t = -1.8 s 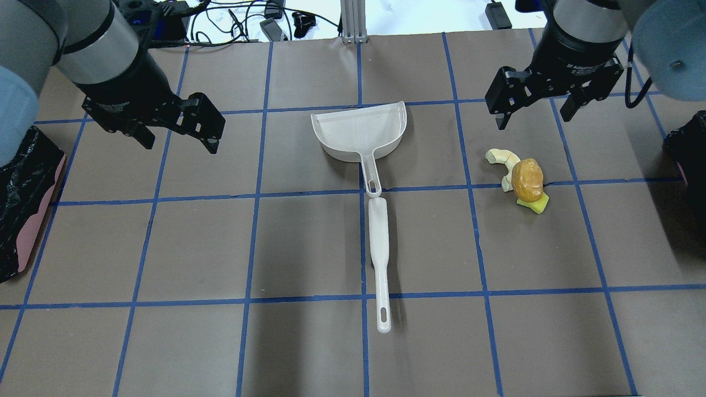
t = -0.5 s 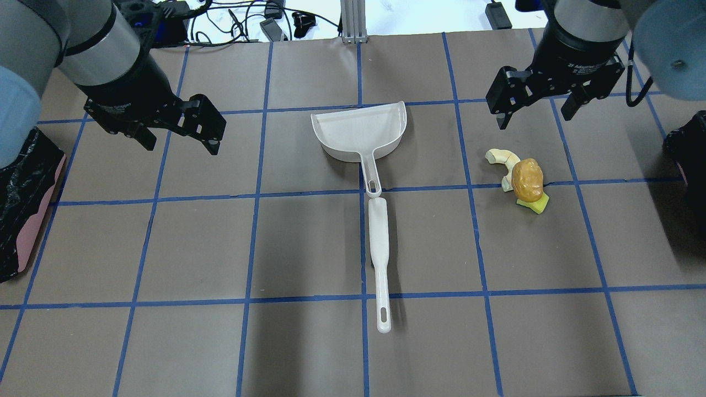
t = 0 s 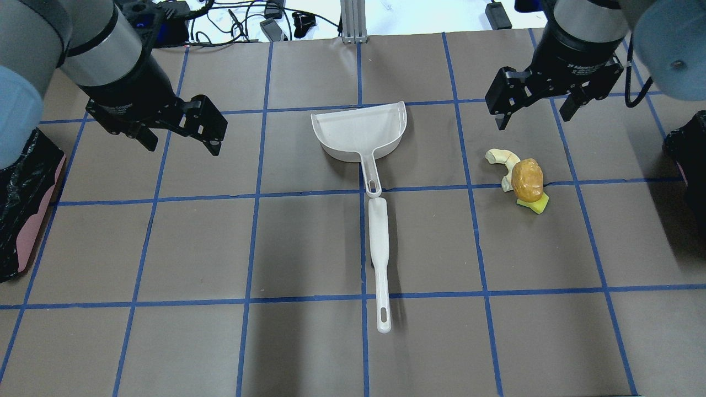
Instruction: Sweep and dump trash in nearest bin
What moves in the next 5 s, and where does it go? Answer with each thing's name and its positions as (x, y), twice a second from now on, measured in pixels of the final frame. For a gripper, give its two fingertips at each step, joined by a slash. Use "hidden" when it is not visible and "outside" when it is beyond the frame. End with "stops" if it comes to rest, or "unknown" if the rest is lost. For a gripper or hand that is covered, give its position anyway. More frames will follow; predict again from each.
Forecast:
robot's left gripper: (157, 146)/(216, 150) (158, 146)/(217, 150) (168, 151)/(225, 155) (227, 188)/(280, 194) (301, 238)/(351, 244) (337, 279)/(385, 281) (354, 296)/(400, 298) (362, 308)/(403, 311) (374, 314)/(397, 315) (376, 314)/(390, 315) (369, 314)/(383, 313)
robot's right gripper: (501, 126)/(559, 118) (501, 126)/(560, 119) (501, 127)/(560, 119) (499, 127)/(558, 120) (481, 104)/(534, 99) (437, 95)/(483, 91) (376, 132)/(414, 128) (355, 156)/(391, 150) (357, 169)/(389, 162) (357, 176)/(387, 170) (362, 176)/(382, 172)

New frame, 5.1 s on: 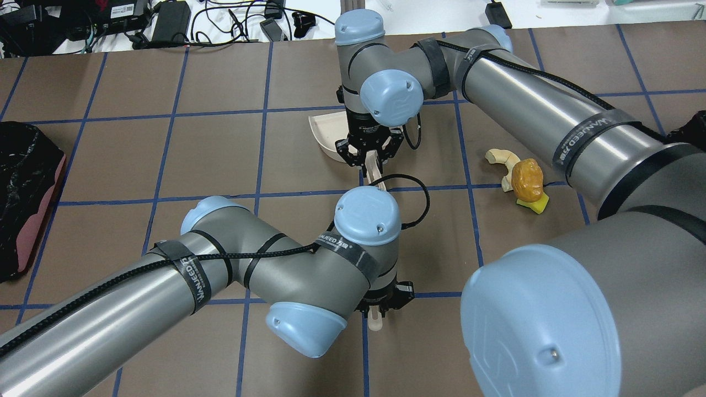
white dustpan: (359, 137) (363, 127) (424, 112) (517, 112) (587, 132) (613, 159) (609, 172) (595, 171) (591, 174) stops
white hand brush: (372, 258) (356, 256) (347, 233) (352, 206) (373, 199) (406, 200) (439, 200) (463, 200) (483, 200) (496, 205) (512, 204)
robot's left gripper: (368, 313)/(382, 313) (354, 313)/(368, 312) (342, 296)/(356, 294) (366, 260)/(379, 254) (407, 245)/(418, 237) (443, 244)/(453, 236) (468, 241)/(478, 232) (491, 242)/(501, 234) (510, 241)/(520, 233) (527, 250)/(538, 242) (525, 248)/(537, 243)
robot's right gripper: (364, 176)/(380, 173) (373, 168)/(387, 164) (443, 147)/(457, 140) (569, 132)/(580, 122) (690, 145)/(694, 133) outside (692, 155)/(685, 142) (673, 159)/(668, 145) (669, 164)/(663, 151) stops

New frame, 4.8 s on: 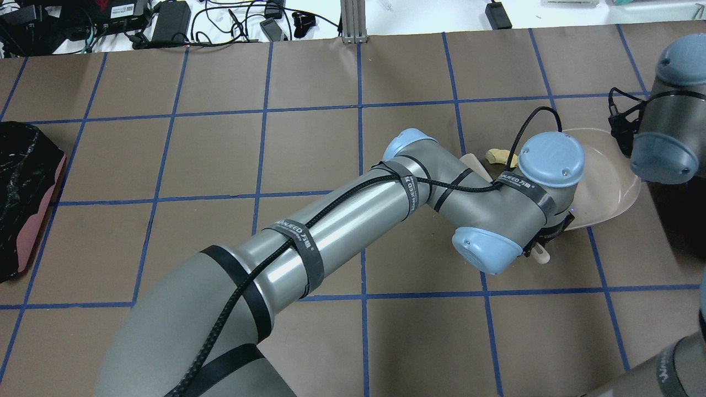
white hand brush: (504, 207) (523, 200) (543, 192) (554, 187) (541, 187) (528, 188) (516, 193) (514, 193) (514, 192) (515, 189) (527, 179)
pale curved food scrap: (505, 165) (514, 165) (523, 164) (529, 163) (528, 164) (527, 164) (526, 164) (526, 164) (526, 164) (526, 164) hidden
robot's left gripper: (526, 251)/(537, 245) (527, 238)/(539, 234) (547, 232)/(560, 228) (573, 238)/(587, 233) (575, 242)/(589, 238) (541, 236)/(554, 231) (541, 234)/(552, 227) (544, 229)/(554, 221) (544, 228)/(554, 220) (541, 228)/(552, 221) (539, 220)/(552, 216)

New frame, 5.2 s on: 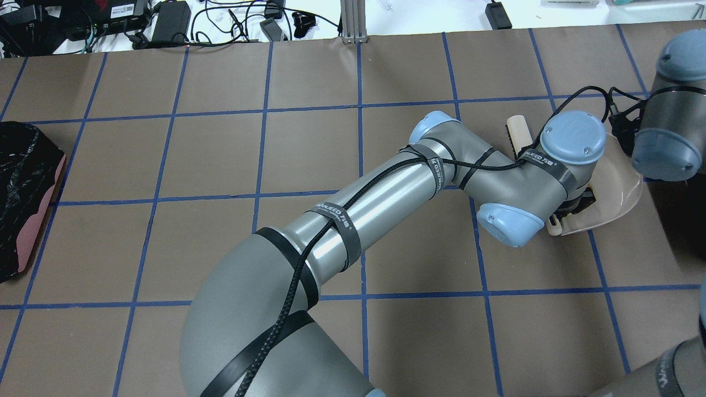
white dustpan: (591, 181) (591, 180) (591, 180) (591, 180) (590, 180) (590, 179) (592, 175) (603, 161) (626, 139) (683, 118) hidden
white hand brush: (534, 173) (551, 179) (565, 184) (550, 185) (535, 186) (516, 198) (516, 218) (521, 237) (503, 221) (453, 177) (423, 187)
pale curved food scrap: hidden hidden hidden hidden hidden hidden hidden hidden (603, 132) (665, 110) hidden
orange-brown bread roll: hidden hidden hidden hidden hidden (586, 209) (586, 206) (595, 194) (616, 171) (677, 150) hidden
robot's left gripper: (541, 220)/(554, 217) (556, 232)/(570, 232) (563, 233)/(578, 233) (560, 227)/(575, 224) (550, 226)/(563, 221) (542, 240)/(554, 232) (552, 257)/(562, 248) (559, 268)/(569, 259) (535, 259)/(546, 251) (465, 230)/(479, 225) (411, 237)/(426, 235)
robot's right gripper: (669, 166)/(663, 153) (670, 165)/(663, 153) (670, 165)/(663, 152) (670, 165)/(664, 152) (669, 166)/(662, 153) (666, 166)/(660, 153) (667, 165)/(661, 152) (676, 158)/(671, 145) (698, 152)/(694, 139) outside outside

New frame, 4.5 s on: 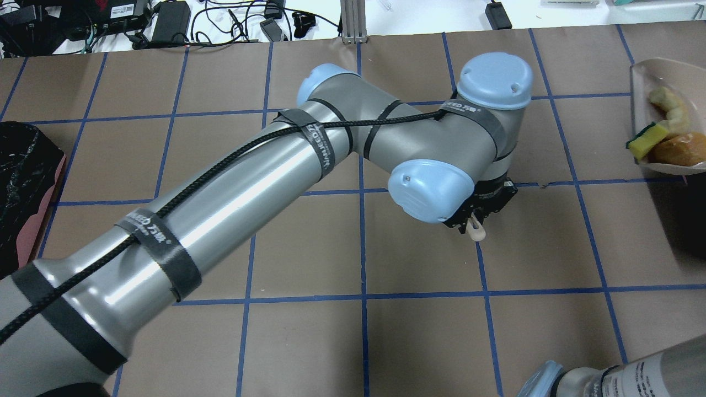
white dustpan: (686, 117) hidden hidden hidden hidden hidden hidden hidden hidden (650, 86) (609, 76)
white hand brush: (450, 174) (421, 188) (392, 202) (374, 216) (367, 232) (360, 246) (360, 250) (360, 253) (361, 254) (363, 255) (367, 258)
robot's left gripper: (462, 229)/(475, 225) (410, 238)/(424, 236) (382, 265)/(397, 264) (363, 280)/(378, 280) (354, 295)/(368, 296) (352, 303)/(367, 303) (347, 306)/(361, 307) (348, 309)/(362, 310) (350, 310)/(364, 312) stops
robot's right gripper: outside outside outside outside outside outside outside outside outside outside (674, 92)/(677, 80)

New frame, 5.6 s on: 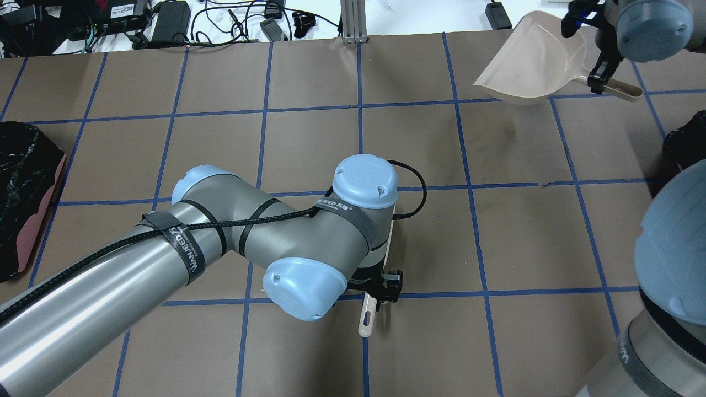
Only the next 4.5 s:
white dustpan: (543, 62) (512, 60) (470, 64) (467, 65) (466, 67) (466, 69) stops
white hand brush: (379, 266) (379, 266) (379, 266) (379, 266) (379, 266) (379, 266) (377, 264) (370, 260) stops
robot's left gripper: (336, 302)/(375, 306) (343, 299)/(382, 304) (362, 299)/(383, 302) (372, 298)/(372, 298) (358, 294)/(385, 299) (352, 294)/(390, 303) (364, 299)/(376, 302) (361, 294)/(373, 296) (359, 295)/(372, 295) (353, 293)/(378, 293)
robot's right gripper: (597, 93)/(604, 82) (540, 99)/(551, 91) (505, 104)/(517, 98) (501, 105)/(513, 99) (500, 107)/(512, 100) stops

